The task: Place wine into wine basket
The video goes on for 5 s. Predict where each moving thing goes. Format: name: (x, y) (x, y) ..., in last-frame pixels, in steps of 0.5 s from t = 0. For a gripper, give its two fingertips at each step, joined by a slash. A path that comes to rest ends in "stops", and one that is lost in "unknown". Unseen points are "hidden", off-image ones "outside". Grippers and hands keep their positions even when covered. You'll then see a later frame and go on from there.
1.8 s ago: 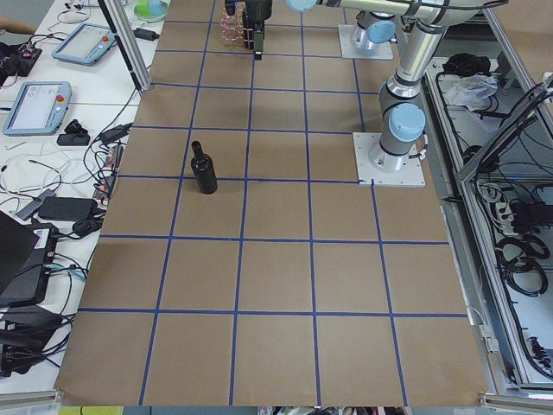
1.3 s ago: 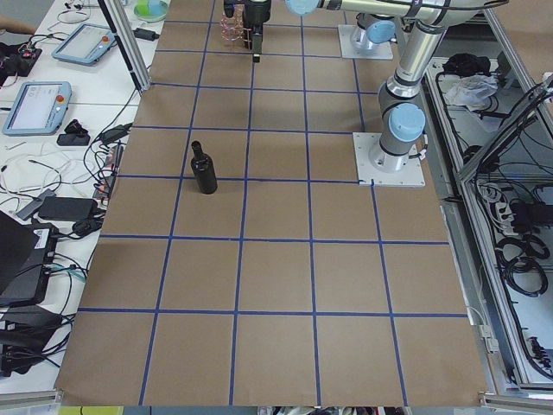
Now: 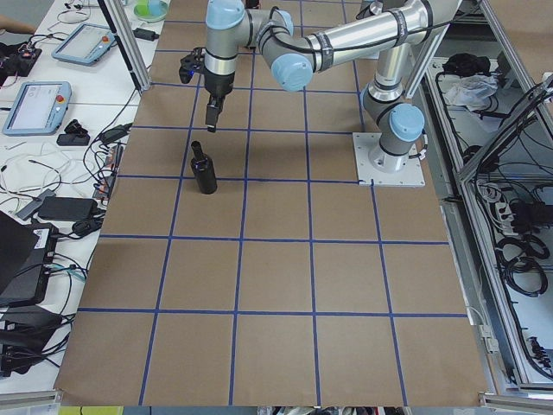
dark wine bottle: (203, 171) (203, 171) (203, 171) (203, 171) (203, 171) (203, 171) (203, 170) (204, 168) (205, 166) (231, 128) (257, 92)
robot's left gripper: (213, 130)/(219, 111) (198, 152)/(205, 131) (196, 161)/(202, 139) (198, 160)/(203, 140) (198, 160)/(202, 142) (197, 158)/(200, 144) (196, 158)/(199, 145) (197, 157)/(199, 147) (198, 151)/(200, 143) (219, 109)/(219, 101) (257, 67)/(255, 61)

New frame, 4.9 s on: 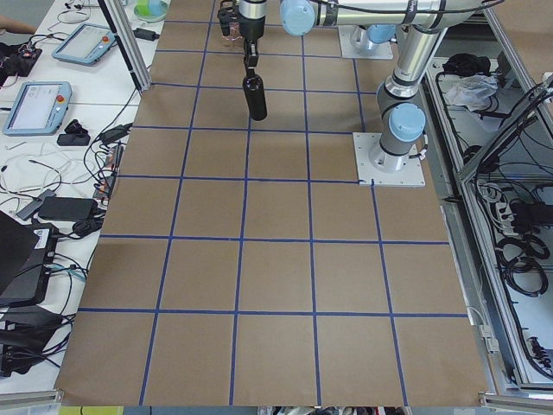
dark wine bottle: (255, 94) (264, 82) (273, 69) (272, 67) (268, 69) (266, 71) (267, 73) (268, 75) stops
robot's left gripper: (250, 74)/(248, 67) (273, 53)/(270, 48) (277, 49)/(273, 44) (269, 47)/(265, 42) (267, 49)/(263, 44) (267, 53)/(263, 48) (267, 55)/(264, 50) (268, 56)/(264, 52) (269, 57)/(265, 52) (270, 58)/(265, 52) (271, 57)/(261, 44)

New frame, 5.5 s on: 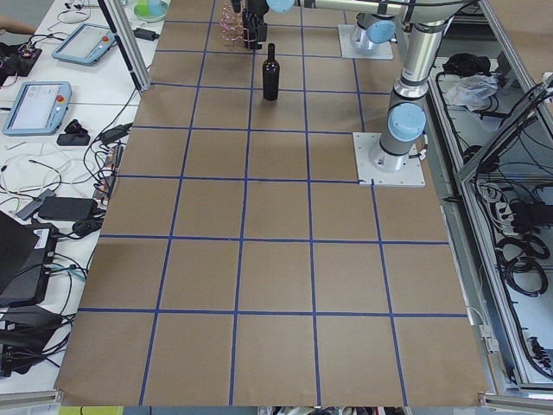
dark wine bottle: (270, 77) (270, 77) (270, 77) (270, 77) (270, 77) (270, 77) (270, 77) (270, 77) (270, 74) (266, 58) (263, 43)
robot's left gripper: (259, 49)/(252, 33) (253, 51)/(253, 34) (255, 54)/(257, 37) (257, 55)/(259, 37) (259, 57)/(260, 40) stops
robot's right gripper: outside outside (271, 10)/outside (274, 37)/(273, 24) (274, 51)/(273, 37) (275, 56)/(274, 43) (275, 58)/(274, 48) (274, 58)/(273, 51) (273, 58)/(273, 53) (269, 51)/(268, 47) (264, 28)/(263, 23)

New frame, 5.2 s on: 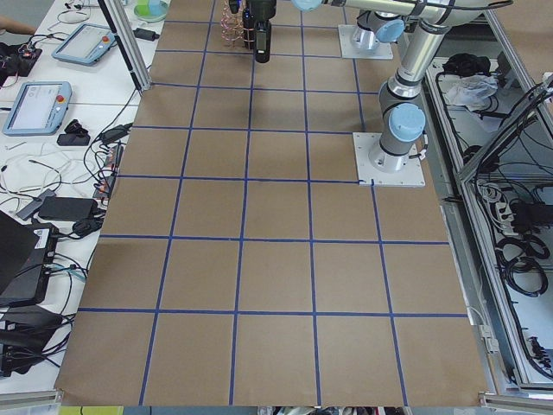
robot's right gripper: (266, 14)/(265, 10) outside outside outside outside outside outside outside outside outside outside

